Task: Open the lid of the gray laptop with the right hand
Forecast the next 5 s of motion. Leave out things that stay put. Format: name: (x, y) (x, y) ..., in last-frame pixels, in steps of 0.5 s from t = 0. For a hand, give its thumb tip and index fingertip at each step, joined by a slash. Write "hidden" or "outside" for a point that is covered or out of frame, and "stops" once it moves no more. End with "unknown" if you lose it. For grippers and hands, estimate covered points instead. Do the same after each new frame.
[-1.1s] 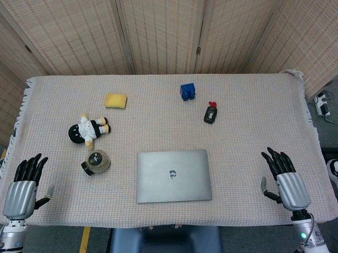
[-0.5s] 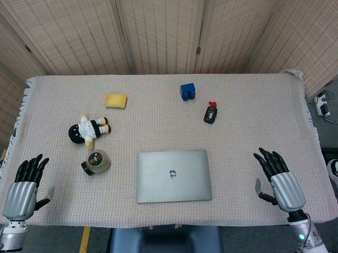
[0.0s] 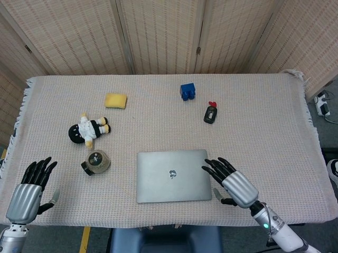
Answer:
gray laptop: (174, 176) (174, 176) (174, 176) (173, 174) (172, 170) (170, 164) (170, 158) (169, 156) (168, 154) stops
left robot hand: (58, 190)/(57, 162) (58, 192)/(57, 163) (58, 193)/(56, 164) (57, 193)/(55, 164) (62, 196)/(62, 168) (76, 203)/(79, 176) (98, 212)/(108, 187) (115, 210)/(132, 183) (133, 196)/(146, 178) (139, 189)/(152, 173) (139, 189)/(152, 173)
right robot hand: (214, 188)/(202, 167) (185, 204)/(168, 181) (175, 205)/(158, 182) (172, 201)/(155, 180) (170, 196)/(153, 177) (168, 190)/(151, 174) (164, 181)/(149, 167) (163, 178)/(148, 163) (162, 176)/(146, 161) stops

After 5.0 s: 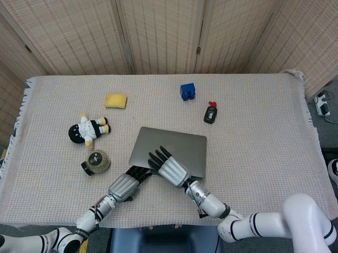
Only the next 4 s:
gray laptop: (168, 152) (169, 152) (169, 153) (170, 150) (171, 142) (172, 137) stops
left robot hand: (139, 189)/(152, 173) (140, 189)/(153, 173) (140, 189)/(153, 174) (141, 190)/(153, 175) (141, 190)/(154, 176) (141, 190)/(154, 176) (131, 181)/(143, 163) (99, 168)/(106, 146) (70, 165)/(73, 142)
right robot hand: (162, 174)/(148, 160) (164, 168)/(151, 154) (168, 150)/(157, 134) (178, 127)/(167, 110) (187, 112)/(177, 95) (196, 105)/(189, 86) (204, 113)/(197, 93) (235, 138)/(229, 116) (262, 159)/(255, 135)

